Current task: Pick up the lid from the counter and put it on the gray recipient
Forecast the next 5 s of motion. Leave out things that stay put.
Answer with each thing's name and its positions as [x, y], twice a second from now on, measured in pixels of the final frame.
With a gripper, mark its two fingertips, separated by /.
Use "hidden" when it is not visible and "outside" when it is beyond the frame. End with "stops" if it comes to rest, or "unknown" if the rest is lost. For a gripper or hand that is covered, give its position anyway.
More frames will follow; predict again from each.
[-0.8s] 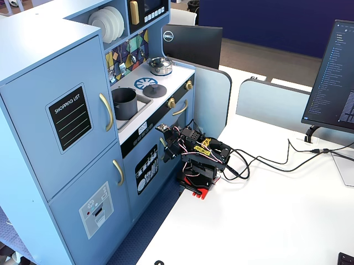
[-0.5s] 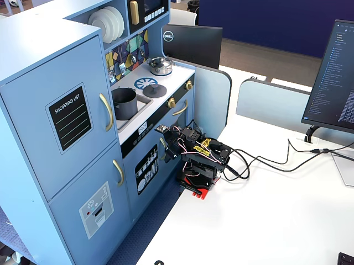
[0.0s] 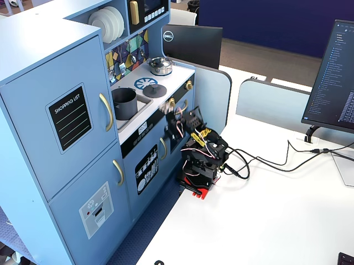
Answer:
gray round lid: [154, 91] [154, 91] [154, 91] [154, 90] [153, 89] [153, 87] [136, 83] [126, 86] [122, 92] stops
black robot gripper: [165, 141]/[163, 140] [159, 118]/[156, 121] [153, 95]/[150, 101] [151, 85]/[148, 92] [152, 85]/[148, 89] [152, 84]/[149, 86] [135, 78]/[132, 81] [124, 80]/[122, 84] [119, 86]/[117, 91] [119, 90]/[117, 94] [121, 91]/[115, 97]

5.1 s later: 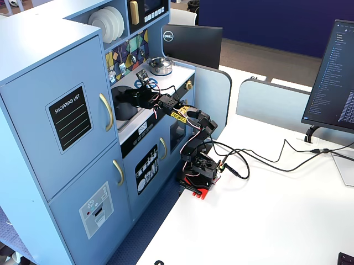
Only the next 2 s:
black robot gripper: [121, 91]/[115, 98] [128, 89]/[116, 102] [152, 119]/[150, 124] [165, 161]/[163, 160] [165, 162]/[163, 161]

